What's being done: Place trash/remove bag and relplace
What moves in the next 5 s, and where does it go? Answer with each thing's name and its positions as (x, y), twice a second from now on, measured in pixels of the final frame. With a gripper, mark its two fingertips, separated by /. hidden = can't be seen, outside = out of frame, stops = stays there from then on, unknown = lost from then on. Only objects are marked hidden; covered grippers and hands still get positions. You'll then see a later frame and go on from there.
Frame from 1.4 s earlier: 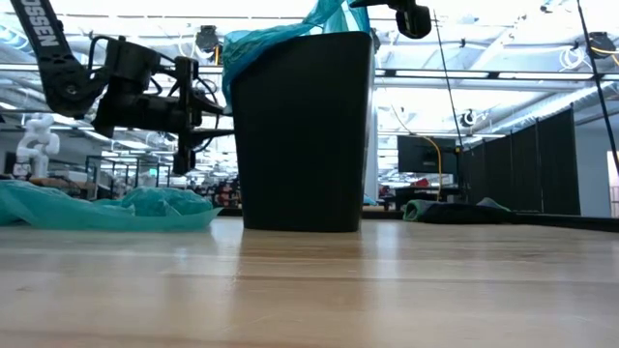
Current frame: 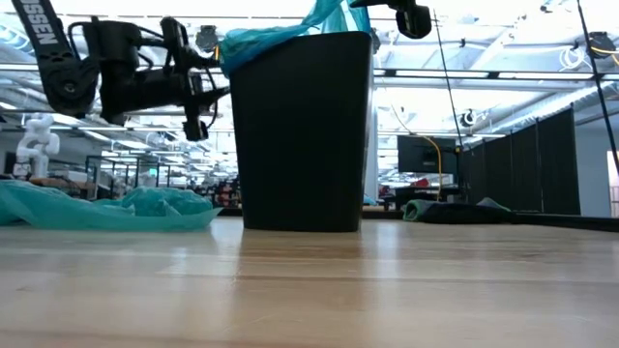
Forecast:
robot's left gripper: (241, 83)/(237, 63) (246, 26)/(237, 7) (245, 9)/outside (221, 79)/(216, 61) (222, 65)/(217, 46) (231, 57)/(226, 41) (243, 30)/(243, 30) outside outside outside outside
robot's right gripper: outside/(351, 6) outside/(334, 5) outside outside outside/(333, 0) outside/(333, 2) outside outside outside outside (324, 8)/(330, 26)

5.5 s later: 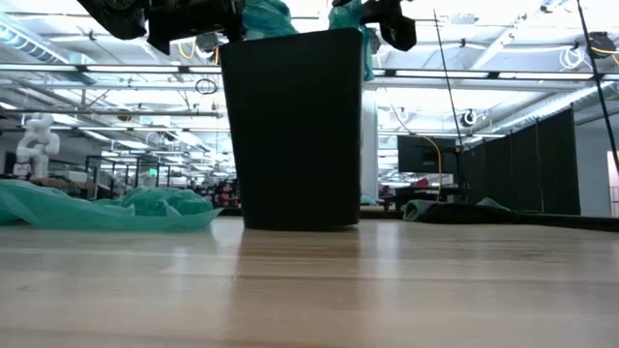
robot's left gripper: (290, 11)/outside (288, 7)/outside (281, 14)/outside outside (267, 17)/outside (233, 37)/(239, 22) (232, 43)/(239, 29) (232, 46)/(239, 33) stops
robot's right gripper: (335, 7)/(341, 25) (343, 13)/(349, 30) outside/(351, 15) (346, 3)/(351, 19) outside/(361, 9) (385, 26)/(392, 40) (403, 70)/(410, 83) (386, 45)/(387, 61) (373, 40)/(372, 56) (372, 29)/(372, 29) (382, 59)/(382, 59)

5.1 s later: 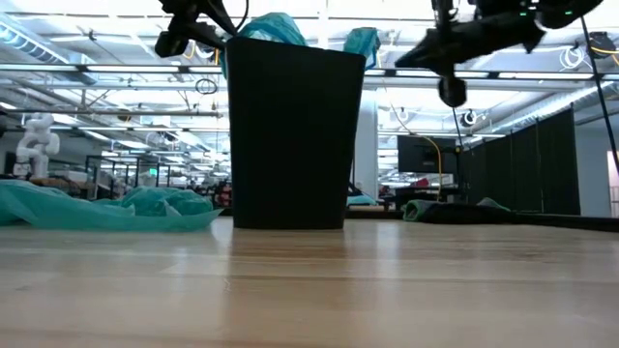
robot's right gripper: (393, 65)/(393, 65) (406, 67)/(406, 69) (380, 51)/(379, 71) (372, 55)/(371, 61) (378, 62)/(378, 62) (385, 65)/(385, 66) (382, 59)/(381, 71) (376, 59)/(379, 62) (362, 61)/(365, 62) (361, 67)/(363, 68) (378, 50)/(378, 50)

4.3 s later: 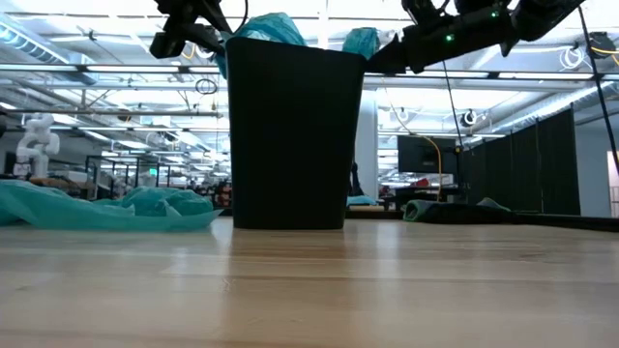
robot's left gripper: (226, 52)/(233, 39) (226, 52)/(233, 40) (232, 66)/(240, 55) (237, 62)/(244, 50) outside outside (213, 22)/(217, 12) (220, 70)/(225, 62) (209, 57)/(213, 48) (202, 28)/(205, 19) (213, 52)/(217, 44)
robot's right gripper: (359, 68)/(361, 68) (373, 63)/(373, 63) (379, 5)/(379, 5) outside outside outside outside outside stops

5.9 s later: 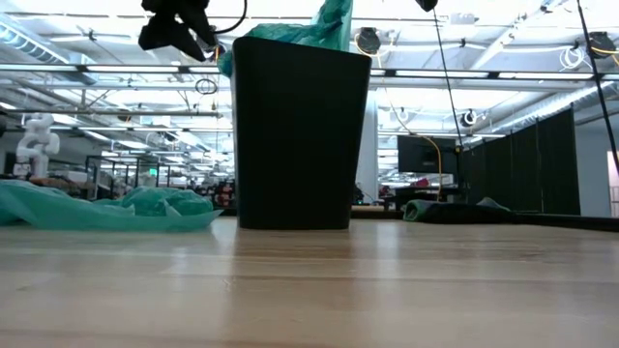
robot's left gripper: (204, 60)/(213, 45) (203, 82)/(214, 63) (217, 64)/(223, 41) (233, 58)/(237, 34) (238, 42)/(238, 41) (240, 27)/(240, 27) outside (211, 20)/(211, 20) (203, 3)/outside (208, 36)/(212, 13) (225, 47)/(229, 24)
robot's right gripper: outside outside outside outside outside outside outside outside stops

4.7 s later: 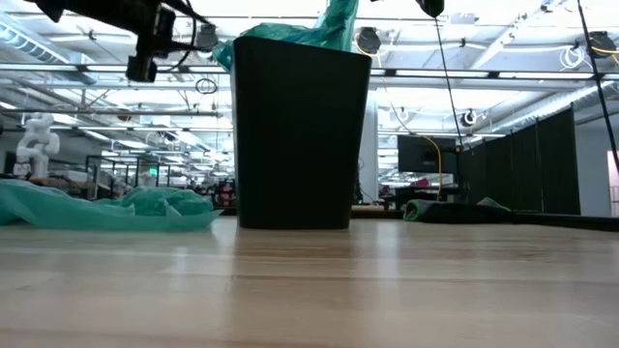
teal bag containing trash: (297, 82) (298, 82) (300, 82) (301, 81) (302, 75) (302, 67) (301, 56) (295, 39) (308, 26) (307, 20) (309, 19)
robot's left gripper: (211, 49)/(216, 26) (229, 56)/(235, 34) (241, 47)/(245, 26) (253, 33)/(253, 29) outside outside outside outside outside outside outside
robot's right gripper: outside/(370, 0) outside/(370, 0) outside outside outside outside outside outside outside outside outside

